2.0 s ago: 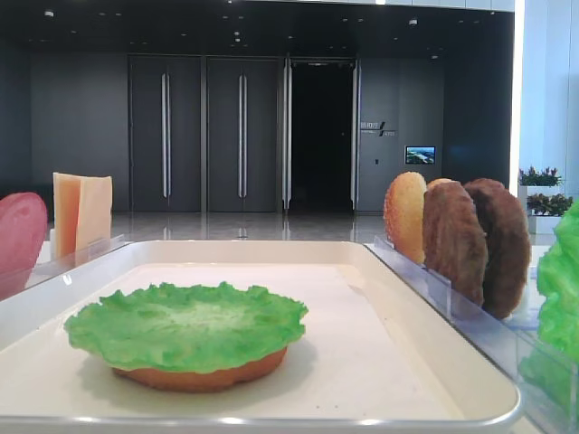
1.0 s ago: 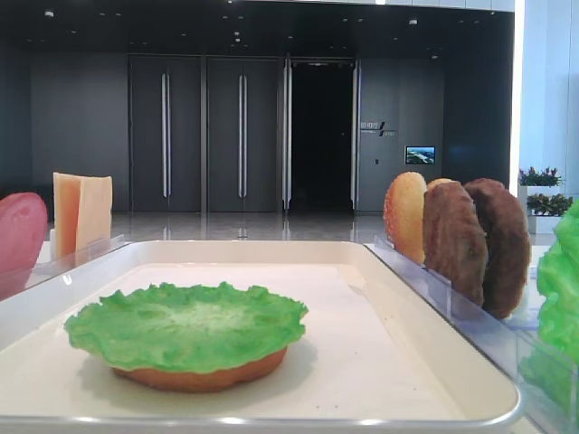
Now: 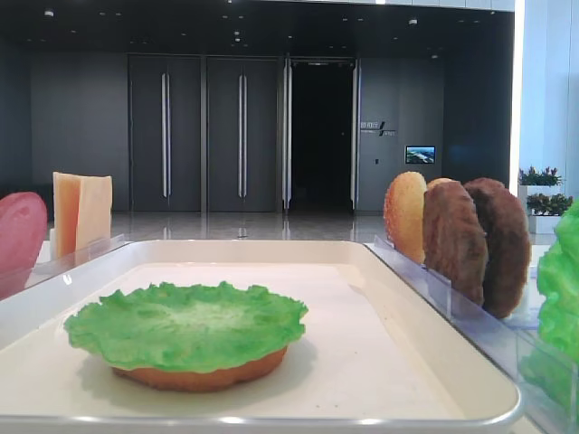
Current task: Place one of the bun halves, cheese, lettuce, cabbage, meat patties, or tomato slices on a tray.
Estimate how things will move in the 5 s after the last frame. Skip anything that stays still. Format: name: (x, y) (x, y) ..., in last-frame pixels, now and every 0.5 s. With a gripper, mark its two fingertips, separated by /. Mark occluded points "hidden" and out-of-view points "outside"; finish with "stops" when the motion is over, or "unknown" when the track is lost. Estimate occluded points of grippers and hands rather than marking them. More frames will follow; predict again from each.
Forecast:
red tomato slice: (14, 247) (14, 247) (14, 247) (14, 247) (14, 247) (14, 247) (14, 247) (14, 247) (14, 247) (14, 247) (20, 230)
robot's left gripper: outside outside outside outside outside outside/(38, 190) outside/(72, 197) outside/(68, 223) outside/(67, 230) outside/(50, 231) (6, 226)/(30, 229)

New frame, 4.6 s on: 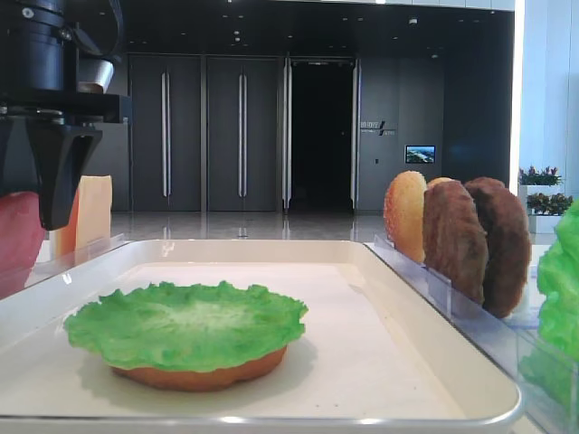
red tomato slice: (14, 247) (21, 226) (29, 205) (36, 184) (39, 159) (42, 139) hidden hidden (25, 50) (65, 20) (118, 58)
robot's left gripper: outside/(49, 231) (10, 226)/(24, 228) (10, 227)/(19, 228) (43, 151)/(51, 151) (36, 124)/(44, 124) (48, 104)/(58, 104) outside outside outside outside outside

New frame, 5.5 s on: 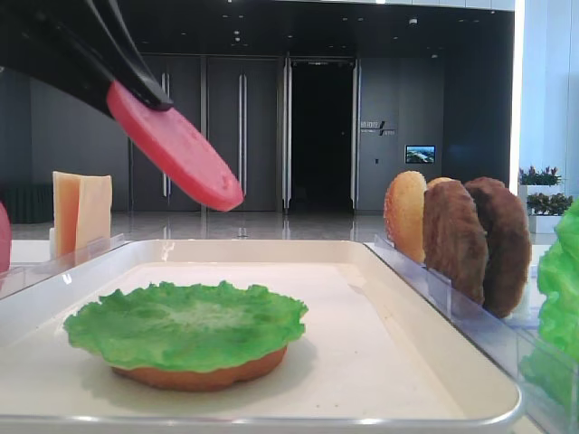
red tomato slice: (175, 146) (190, 189) (202, 230) (206, 262) (220, 263) (234, 264) (236, 271) (224, 282) (213, 294) (210, 300) (208, 305)
green lettuce leaf: (186, 326) (186, 326) (186, 326) (187, 326) (193, 327) (199, 327) stops
brown bottom bun half: (198, 357) (198, 357) (198, 357) (198, 357) (204, 358) (210, 358) stops
robot's left gripper: (153, 124)/(160, 115) (169, 172)/(177, 164) (184, 197)/(191, 190) (185, 237)/(193, 230) (210, 218)/(217, 210) (215, 244)/(222, 236) (218, 243)/(225, 235) (196, 266)/(230, 231) (163, 294)/(220, 242) (139, 311)/(202, 260) (114, 303)/(180, 255)

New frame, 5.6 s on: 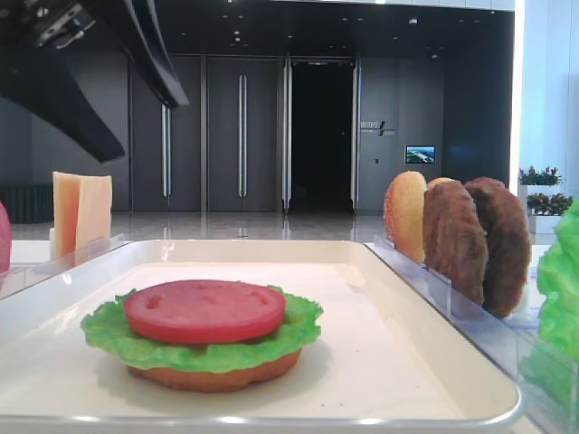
robot's left gripper: (121, 164)/(179, 120) (107, 115)/(176, 70) outside/(67, 86) outside outside outside outside outside outside outside outside

